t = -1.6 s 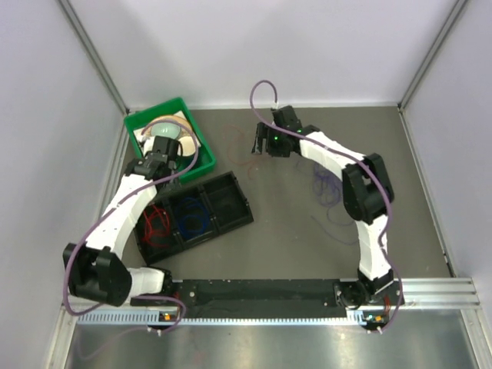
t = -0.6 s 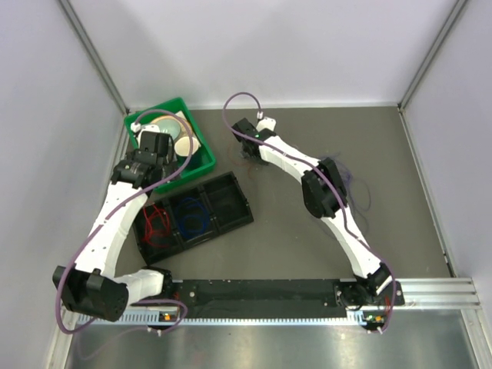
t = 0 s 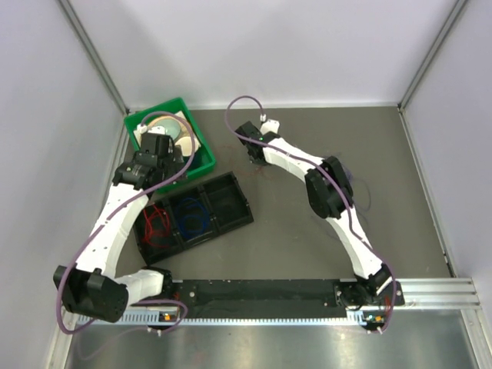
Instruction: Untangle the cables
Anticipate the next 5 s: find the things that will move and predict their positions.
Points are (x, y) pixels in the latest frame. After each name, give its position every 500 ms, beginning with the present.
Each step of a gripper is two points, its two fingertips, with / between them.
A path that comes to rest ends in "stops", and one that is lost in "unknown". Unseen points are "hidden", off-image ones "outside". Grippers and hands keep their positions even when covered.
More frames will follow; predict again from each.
thin red cable: (248, 160) (248, 155) (248, 154) (246, 162) (244, 163) (247, 167) (258, 170) (266, 171) (269, 173) stops
robot's left gripper: (157, 180)/(181, 175) (204, 171)/(222, 165) (223, 156)/(237, 149) (234, 139)/(244, 128) (242, 142)/(252, 130) (235, 138)/(247, 126) (232, 151)/(246, 140) (232, 161)/(250, 155) (265, 160)/(287, 161) (262, 164)/(284, 164) (261, 163)/(282, 163)
robot's right gripper: (263, 161)/(263, 161) (274, 154)/(274, 154) (254, 149)/(254, 149) (247, 151)/(247, 151) (246, 152)/(246, 152) (251, 154)/(251, 154) (264, 151)/(264, 151) (267, 149)/(284, 155) (305, 145)/(325, 152) (309, 154)/(330, 160) (305, 158)/(325, 164)

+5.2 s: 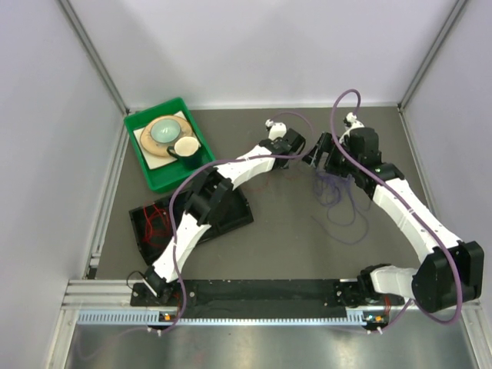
thin red cable: (271, 174) (269, 173) (231, 135) (192, 164) (174, 195) (148, 202) (153, 210) (157, 225) (155, 227) (155, 224) (155, 221)
robot's left gripper: (266, 164)/(277, 164) (269, 164)/(269, 164) (239, 120)/(239, 120) (186, 137)/(186, 137) (167, 166)/(167, 166) (145, 157)/(145, 157) (147, 178)/(147, 178) (151, 213)/(151, 213) (153, 221)/(153, 221) (150, 218)/(157, 211) (136, 206)/(156, 191)
robot's right gripper: (304, 159)/(324, 165) (305, 159)/(325, 165) (310, 155)/(330, 162) (301, 156)/(319, 163) (298, 155)/(316, 162) (297, 155)/(314, 162) (296, 157)/(313, 164) (295, 158)/(311, 165) (295, 157)/(311, 164) (294, 158)/(310, 165) (287, 160)/(304, 166)

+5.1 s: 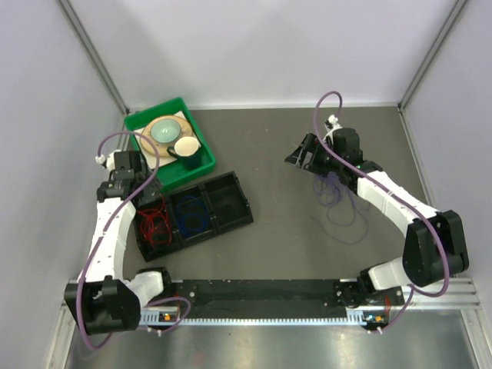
robot's left gripper: (133, 205)/(154, 189) (133, 197)/(156, 185) (142, 199)/(161, 190) (138, 201)/(159, 190) (141, 190)/(161, 180) (136, 197)/(157, 184) (137, 192)/(158, 180) (141, 193)/(161, 181) (143, 206)/(164, 194) (146, 209)/(166, 197) (151, 220)/(172, 208)

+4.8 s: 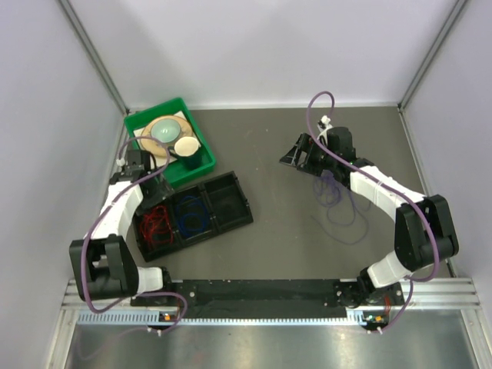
purple cable: (334, 195) (334, 195) (334, 195) (334, 195) (334, 195) (327, 188) (318, 168) (295, 120) (259, 144) (235, 190) (232, 195)
robot's left gripper: (149, 211)/(168, 199) (149, 218)/(171, 206) (141, 202)/(165, 188) (174, 188)/(200, 181) (191, 177)/(217, 173) (192, 180)/(218, 176) (178, 175)/(205, 171) (150, 173)/(174, 160) (138, 177)/(162, 162) (139, 177)/(163, 162) (143, 181)/(166, 166)
robot's right gripper: (280, 161)/(296, 167) (281, 159)/(297, 165) (281, 159)/(297, 165) (292, 162)/(314, 168) (325, 174)/(351, 180) (323, 173)/(329, 175) (318, 148)/(318, 148) (299, 100)/(299, 100) (253, 129)/(254, 129) (231, 178)/(231, 178) (225, 187)/(225, 187)

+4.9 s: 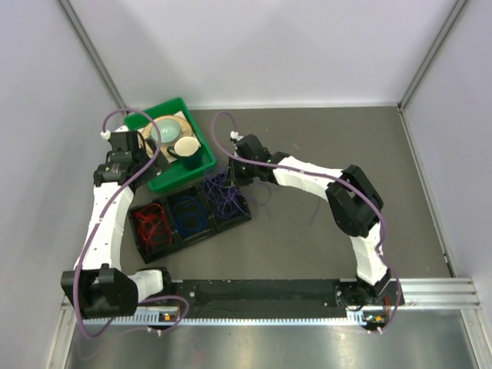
purple cable: (231, 195) (232, 195) (233, 195) (233, 194) (234, 194) (235, 193) (235, 195) (237, 199) (238, 202) (238, 202) (242, 201)
robot's left gripper: (142, 181)/(166, 166) (150, 180)/(173, 166) (185, 181)/(208, 172) (199, 177)/(221, 168) (206, 175)/(219, 170) (216, 167)/(216, 167) (216, 169)/(216, 169) (219, 197)/(219, 197) (220, 198)/(220, 198) (220, 199)/(220, 199) (229, 199)/(229, 199)
robot's right gripper: (225, 186)/(225, 186) (217, 186)/(228, 185) (223, 170)/(244, 167) (255, 174)/(277, 175) (254, 174)/(275, 174) (254, 174)/(275, 174) (256, 176)/(277, 177) (257, 177)/(278, 178) (264, 193)/(284, 190) (260, 189)/(277, 185) (266, 184)/(266, 184)

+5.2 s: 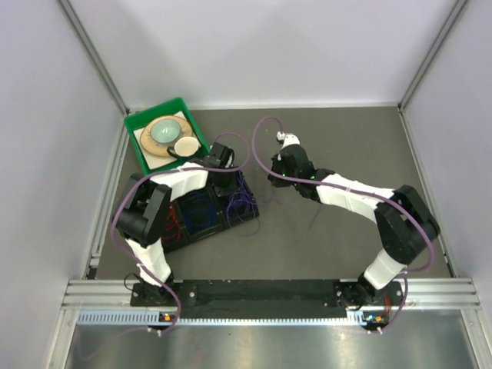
robot's left gripper: (238, 195)/(238, 195) (234, 189)/(240, 188) (226, 179)/(238, 178) (221, 175)/(235, 174) (204, 182)/(215, 179) (210, 186)/(221, 183) (210, 189)/(221, 186) (206, 185)/(216, 180) (213, 172)/(220, 166) (211, 171)/(221, 165) (216, 167)/(222, 164)
robot's right gripper: (269, 177)/(269, 177) (269, 189)/(286, 188) (269, 177)/(288, 173) (273, 174)/(281, 171) (275, 167)/(275, 167) (256, 170)/(256, 170) (230, 174)/(230, 174) (232, 184)/(232, 184) stops

